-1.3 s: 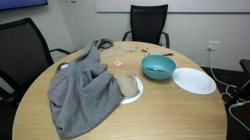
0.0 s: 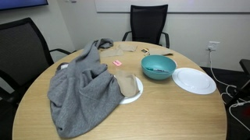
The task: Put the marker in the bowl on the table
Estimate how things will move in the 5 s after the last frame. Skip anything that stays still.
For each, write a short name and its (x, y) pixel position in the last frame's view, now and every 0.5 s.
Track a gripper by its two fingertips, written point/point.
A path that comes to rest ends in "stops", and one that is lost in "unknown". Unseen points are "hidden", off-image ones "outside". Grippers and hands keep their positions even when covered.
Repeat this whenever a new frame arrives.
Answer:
gripper: outside outside (190, 13)/(189, 16) (181, 29)/(177, 35) (172, 40)/(169, 47) (165, 46)/(163, 54) (160, 52)/(158, 61) (160, 57)/(158, 66) (159, 56)/(157, 66) (156, 58)/(155, 68) (156, 62)/(155, 72)

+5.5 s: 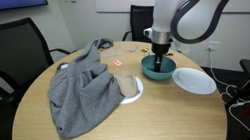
green-capped marker: (157, 70) (157, 70) (157, 66) (163, 52) (170, 49) (175, 61) (176, 76) (171, 87) (167, 96) (166, 103) (166, 103)
gripper: (157, 66)/(156, 74) (156, 72)/(155, 74) (156, 68)/(156, 70) (161, 55)/(161, 56) (168, 51)/(168, 53) (173, 65)/(175, 67) (173, 79)/(175, 82) (167, 91)/(169, 93) (161, 93)/(166, 99) (155, 85)/(167, 99) (155, 74)/(169, 89)

